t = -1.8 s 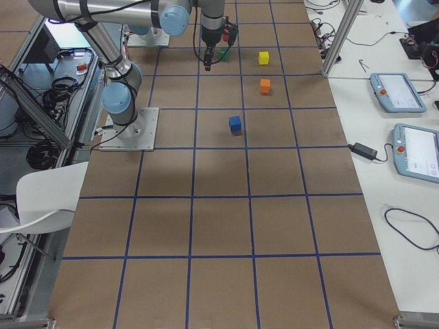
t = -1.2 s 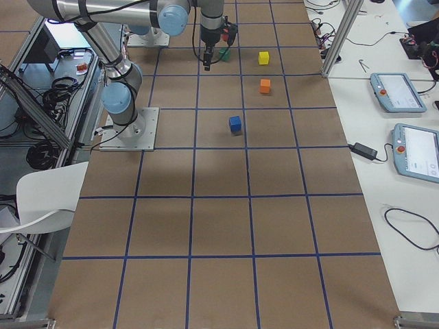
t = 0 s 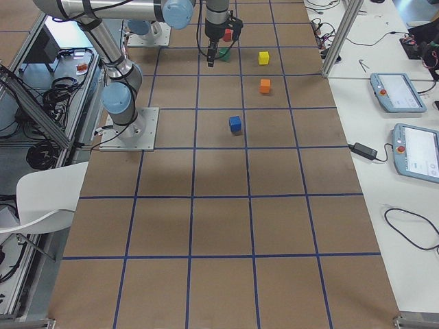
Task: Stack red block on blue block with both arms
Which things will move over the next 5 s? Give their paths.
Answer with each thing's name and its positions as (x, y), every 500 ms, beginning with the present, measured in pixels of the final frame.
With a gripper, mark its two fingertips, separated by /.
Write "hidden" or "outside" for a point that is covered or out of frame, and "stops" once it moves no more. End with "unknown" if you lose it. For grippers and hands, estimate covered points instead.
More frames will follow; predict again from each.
red block: (227, 35) (227, 35) (227, 35) (227, 35) (227, 35) (227, 35) (227, 35) (230, 47) (234, 59) (232, 70) (232, 71)
robot's left gripper: outside outside outside (234, 3)/(234, 11) (230, 22)/(229, 30) (228, 33)/(228, 41) (234, 31)/(234, 36) (244, 33)/(244, 38) (237, 57)/(237, 63) (235, 69)/(235, 76) (240, 59)/(240, 68)
robot's right gripper: (214, 52)/(211, 66) (212, 55)/(209, 69) (211, 60)/(208, 73) stops

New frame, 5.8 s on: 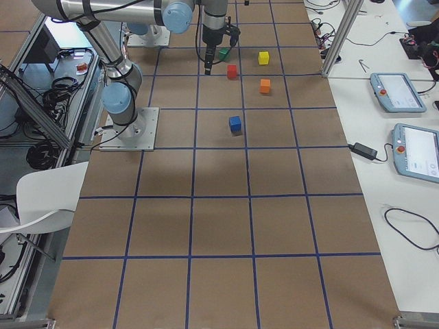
red block: (232, 71) (232, 71) (232, 71) (232, 71) (232, 71) (232, 71) (234, 71) (237, 70) (239, 70) (239, 85) (239, 100)
robot's left gripper: outside/(247, 4) outside stops
robot's right gripper: (211, 62)/(208, 74) (229, 54)/(227, 68) (237, 56)/(238, 69) (239, 61)/(240, 73) (234, 61)/(236, 72) (232, 66)/(233, 77) (231, 68)/(233, 77) (232, 69)/(233, 75) (239, 67)/(239, 74) (241, 78)/(240, 86) (239, 97)/(238, 106)

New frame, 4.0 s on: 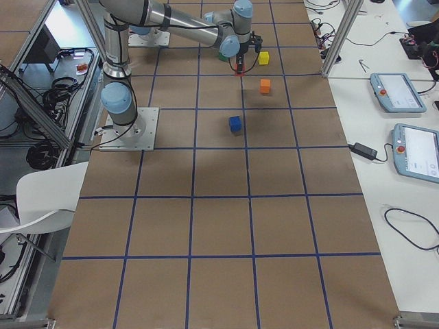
red block: (239, 70) (239, 85) (239, 99) (239, 108) (238, 113) (238, 117) stops
robot's right gripper: (239, 67)/(239, 74) (241, 78)/(240, 86) (239, 96)/(238, 105) (242, 106)/(242, 115) (242, 109)/(243, 118) (238, 113)/(239, 122) (237, 114)/(238, 122) (237, 114)/(239, 123) (237, 111)/(240, 125) (236, 96)/(238, 110) (230, 66)/(229, 82)

